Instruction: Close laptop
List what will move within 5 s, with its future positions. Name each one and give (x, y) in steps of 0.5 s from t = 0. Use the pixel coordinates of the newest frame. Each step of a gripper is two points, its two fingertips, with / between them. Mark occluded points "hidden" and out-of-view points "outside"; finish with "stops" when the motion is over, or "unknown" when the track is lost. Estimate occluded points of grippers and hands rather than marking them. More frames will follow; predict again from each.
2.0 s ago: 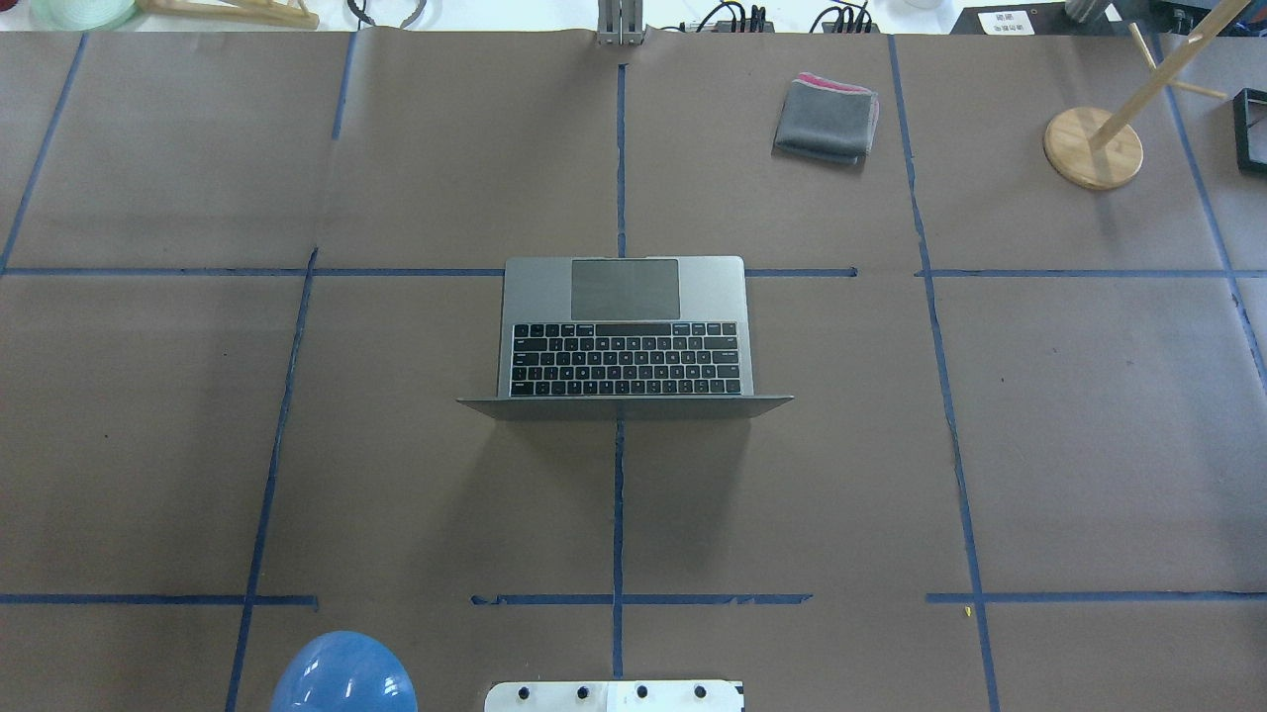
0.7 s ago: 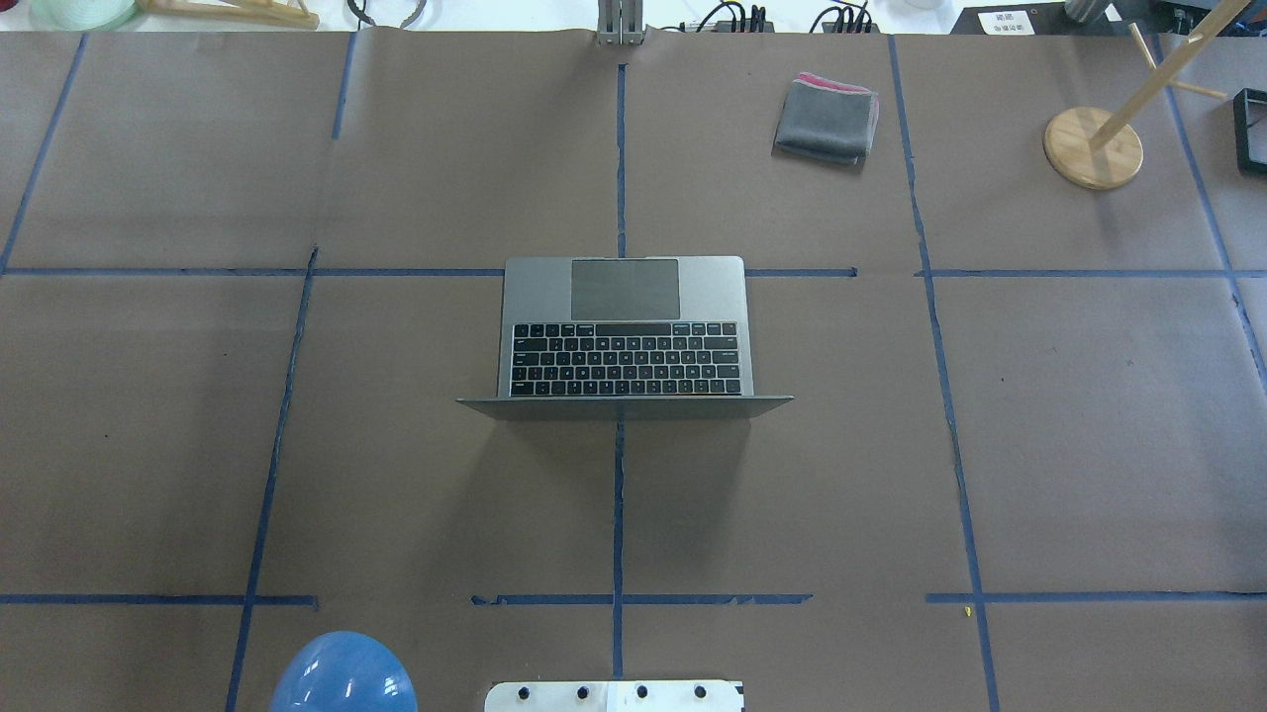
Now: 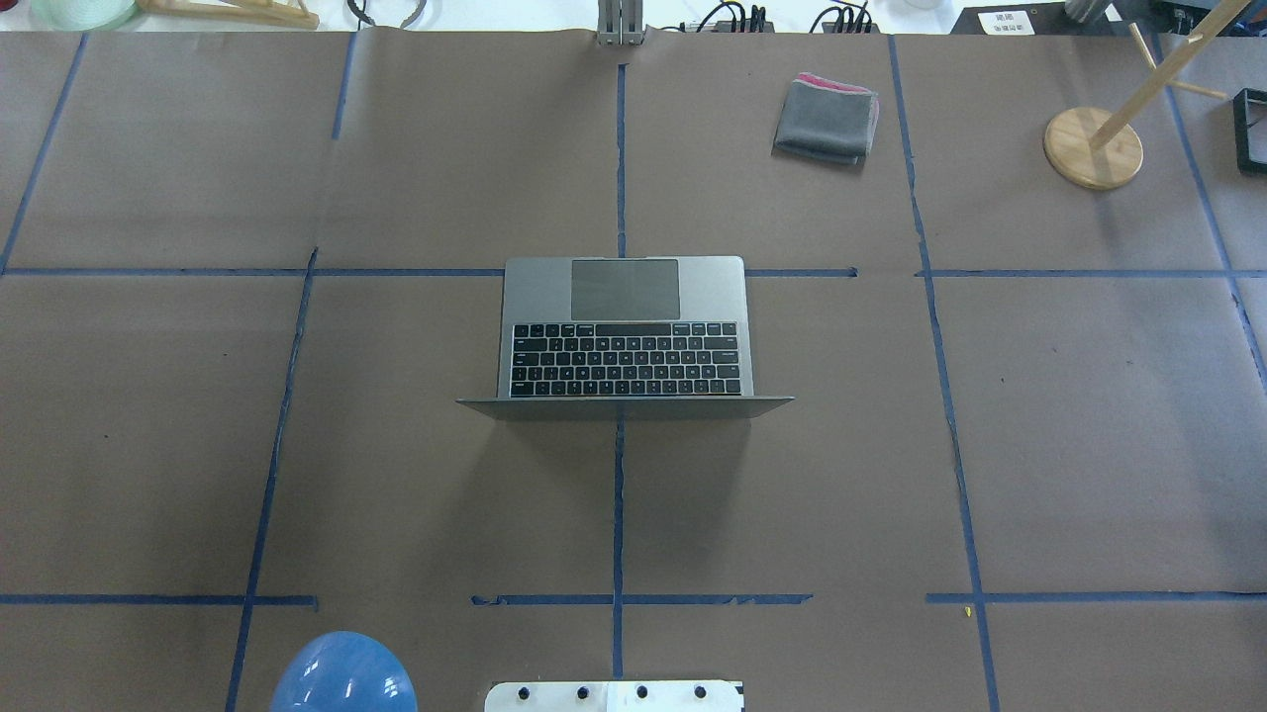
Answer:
robot's left gripper: outside outside (123, 274)/(210, 246) (340, 380)/(434, 350) (458, 497)/(547, 477) (511, 522)/(567, 512) (548, 491)/(549, 491) (536, 426)/(537, 426) (525, 352)/(526, 351) (540, 303)/(541, 303) (540, 282)/(541, 281)
robot's right gripper: outside outside (1200, 236)/outside (954, 274)/(1044, 305) (742, 385)/(830, 418) (707, 451)/(762, 471) (728, 465)/(728, 465) (725, 412)/(725, 412) (732, 333)/(732, 333) (742, 288)/(742, 288) (719, 274)/(719, 274)

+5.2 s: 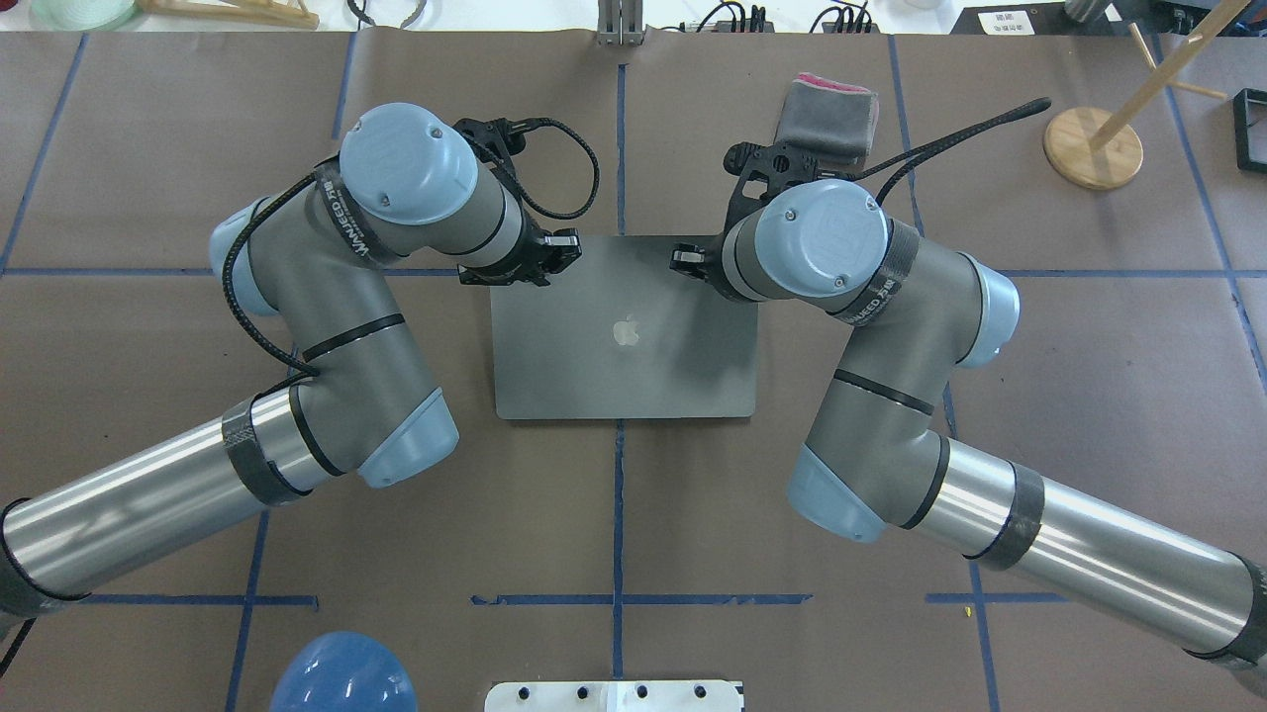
robot's left gripper: (542, 277)/(543, 277) (540, 269)/(540, 269) (533, 278)/(533, 278) (534, 267)/(535, 267) (426, 226)/(462, 214) (165, 191)/(240, 189) outside outside outside stops
robot's right gripper: (711, 273)/(711, 273) (717, 259)/(717, 259) (734, 233)/(734, 233) (742, 216)/(743, 216) (811, 185)/(858, 199) (1042, 210)/(1127, 203) outside outside outside outside outside

